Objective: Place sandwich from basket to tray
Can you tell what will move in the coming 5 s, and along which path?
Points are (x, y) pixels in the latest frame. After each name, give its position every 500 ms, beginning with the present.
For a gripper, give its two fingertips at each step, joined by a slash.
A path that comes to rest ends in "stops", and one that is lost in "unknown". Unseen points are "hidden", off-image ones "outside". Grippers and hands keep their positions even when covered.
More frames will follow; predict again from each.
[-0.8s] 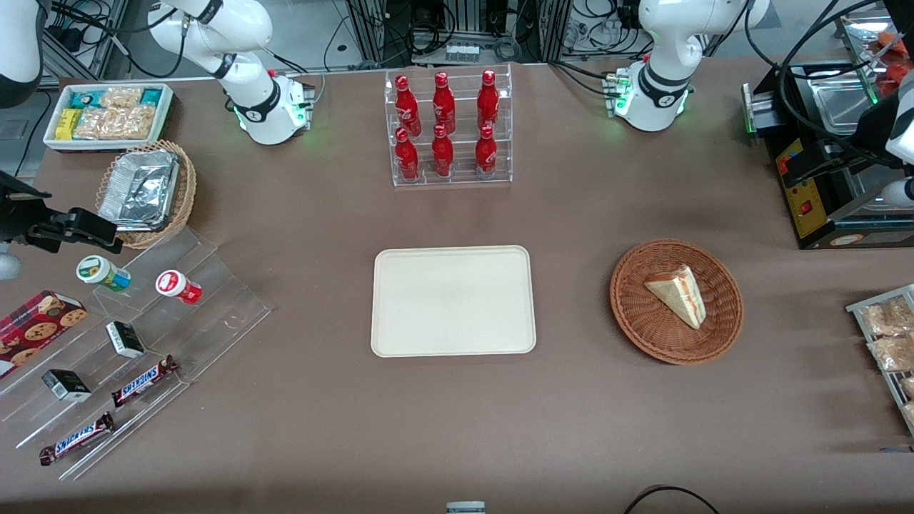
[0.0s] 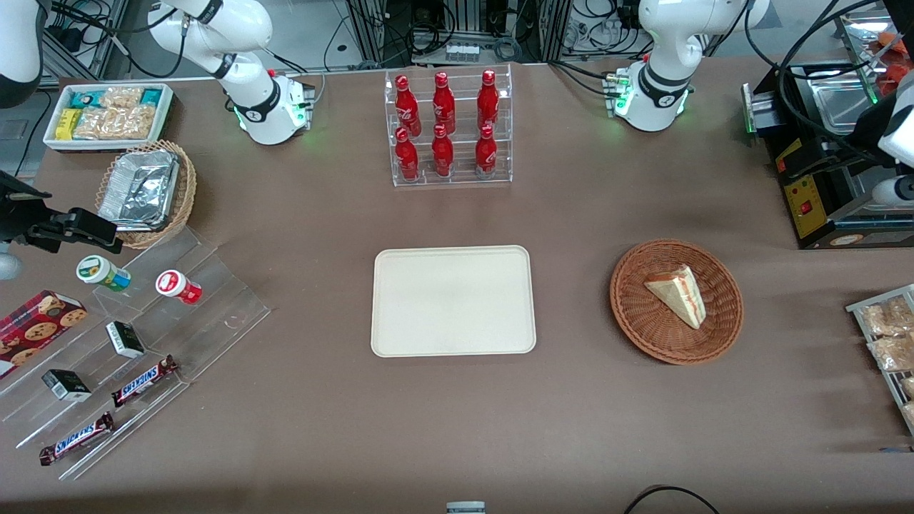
triangular sandwich: (680, 294) (680, 294) (680, 294) (680, 294) (680, 294) (682, 294) (687, 293) (692, 292) (668, 292) (590, 293) (530, 300)
gripper: (786, 179)/(847, 169) (760, 213)/(813, 202) (720, 244)/(763, 227) (695, 266)/(727, 242) (681, 291)/(710, 267) (671, 300)/(698, 275) (671, 294)/(685, 279) (686, 288)/(695, 279) (673, 281)/(681, 276) (578, 273)/(587, 270) (515, 287)/(523, 286)

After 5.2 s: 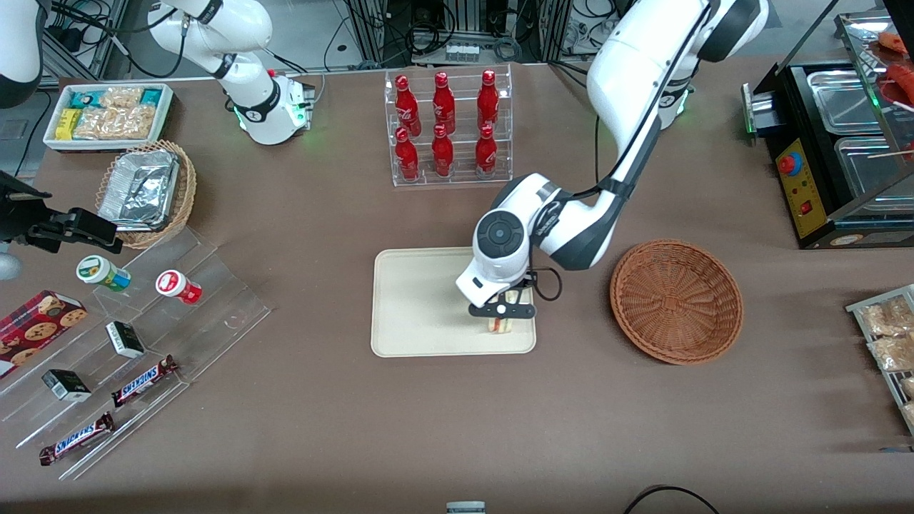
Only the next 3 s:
gripper: (502, 288)/(510, 288) (489, 292)/(497, 292) (488, 295)/(496, 295) (475, 298)/(507, 296) (477, 304)/(520, 298) (518, 315)/(565, 304) (598, 309)/(647, 292)

